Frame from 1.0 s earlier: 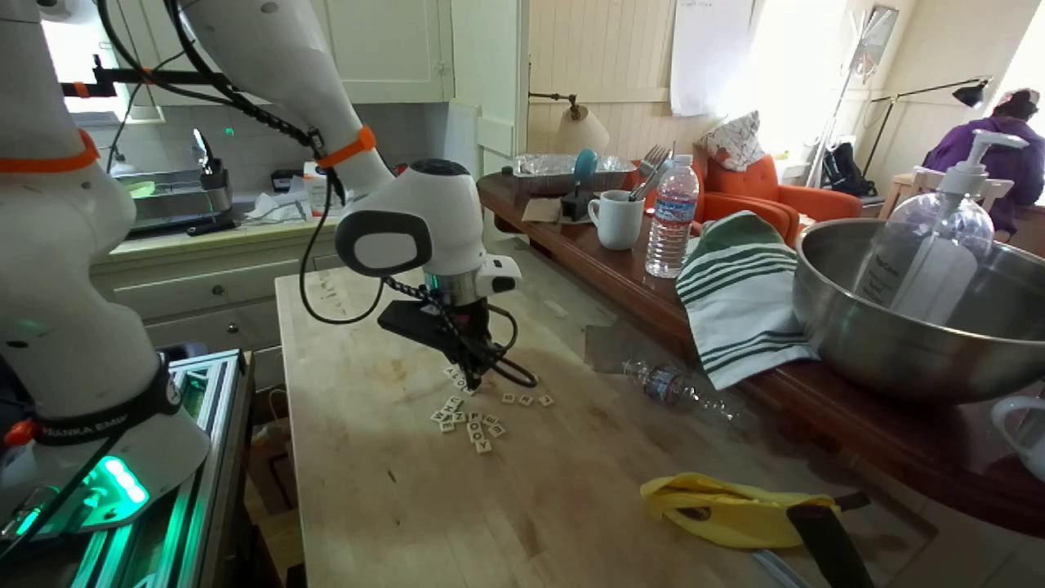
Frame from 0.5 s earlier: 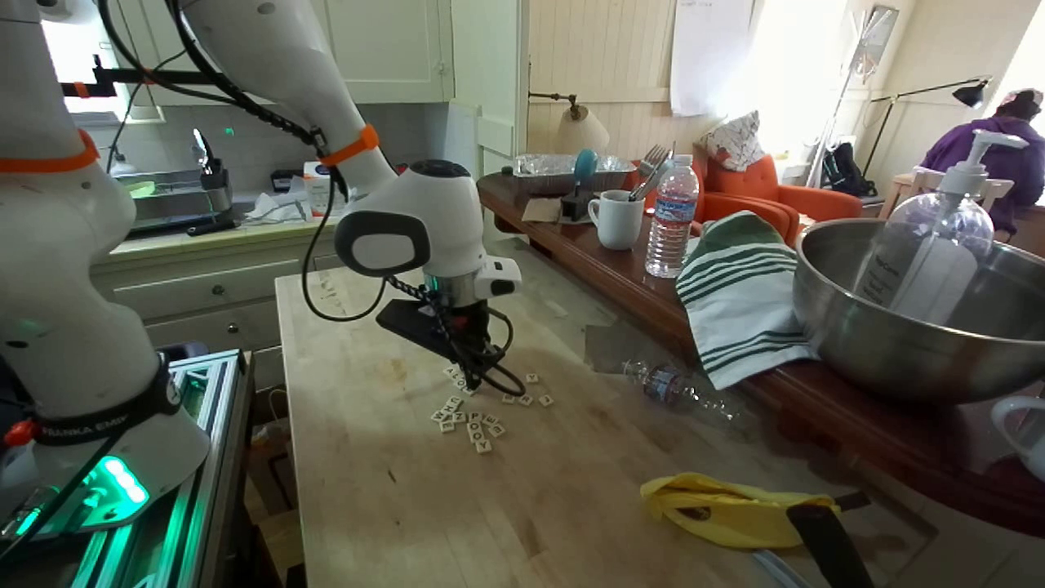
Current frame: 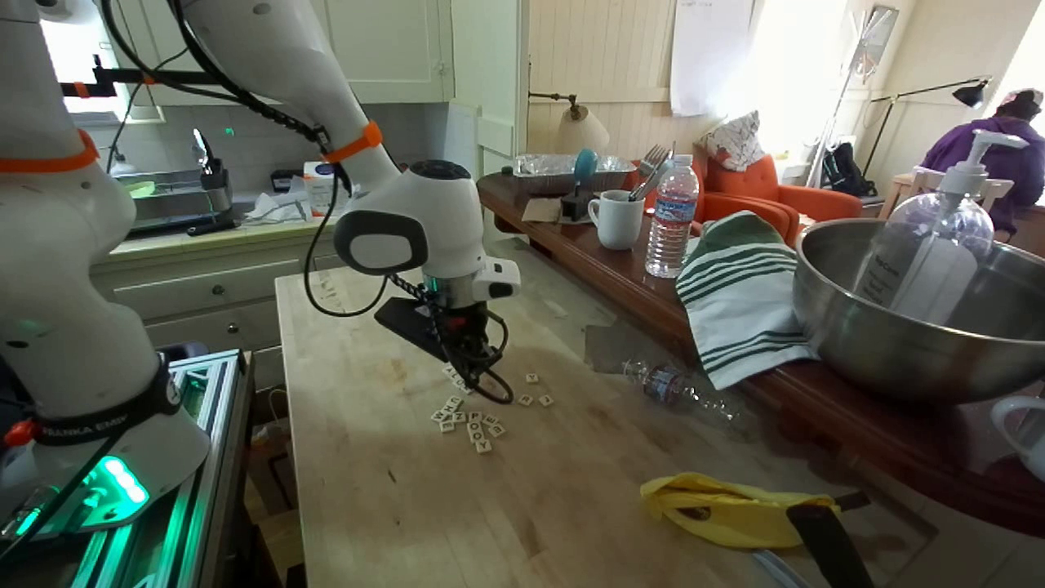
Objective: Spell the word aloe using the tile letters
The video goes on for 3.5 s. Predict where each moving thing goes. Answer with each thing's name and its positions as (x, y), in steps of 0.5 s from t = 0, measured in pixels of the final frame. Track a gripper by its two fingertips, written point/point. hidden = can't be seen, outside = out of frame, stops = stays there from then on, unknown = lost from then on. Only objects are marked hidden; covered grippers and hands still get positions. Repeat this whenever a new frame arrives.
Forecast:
gripper: (473, 384)/(472, 384) (471, 382)/(470, 382) (469, 382)/(469, 381) (461, 380)/(461, 379) (458, 370)/(458, 370) (461, 364)/(451, 358) (463, 369)/(437, 349) (465, 371)/(436, 345)

